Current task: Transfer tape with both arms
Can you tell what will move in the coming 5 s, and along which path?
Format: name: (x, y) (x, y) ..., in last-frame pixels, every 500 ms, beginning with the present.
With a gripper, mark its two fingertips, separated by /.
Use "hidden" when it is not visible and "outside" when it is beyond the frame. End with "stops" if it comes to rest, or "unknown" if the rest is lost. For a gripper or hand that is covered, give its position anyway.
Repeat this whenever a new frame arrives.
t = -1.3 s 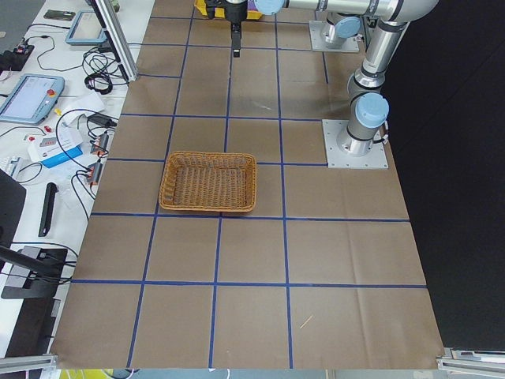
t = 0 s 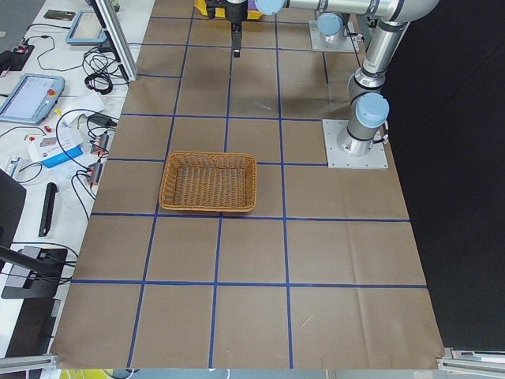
yellow tape roll: hidden hidden hidden hidden hidden hidden hidden (245, 63) (245, 71) (245, 78) (245, 78)
left gripper: (237, 57)/(237, 55) (237, 57)/(237, 55) (237, 57)/(237, 55) (237, 57)/(237, 55) (237, 57)/(237, 55) (237, 57)/(237, 55) (237, 57)/(237, 55) (237, 57)/(237, 55) (237, 57)/(237, 56) (237, 58)/(237, 57) (238, 68)/(238, 64)

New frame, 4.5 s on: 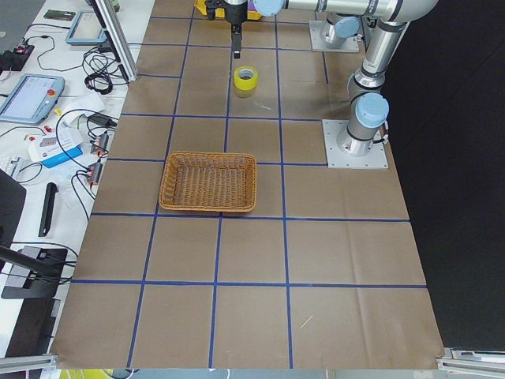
yellow tape roll: (245, 78) (245, 78) (245, 78) (245, 78) (244, 79) (243, 79) (235, 100) (223, 133) (212, 166) (214, 183) (214, 183)
left gripper: (237, 58)/(237, 56) (238, 68)/(238, 63) (240, 78)/(240, 71) (240, 85)/(240, 77) (240, 86)/(240, 81) (239, 88)/(239, 85) (231, 110)/(231, 107) (218, 143)/(218, 140) (205, 176)/(205, 172) (201, 170)/(203, 159) (219, 107)/(219, 102)

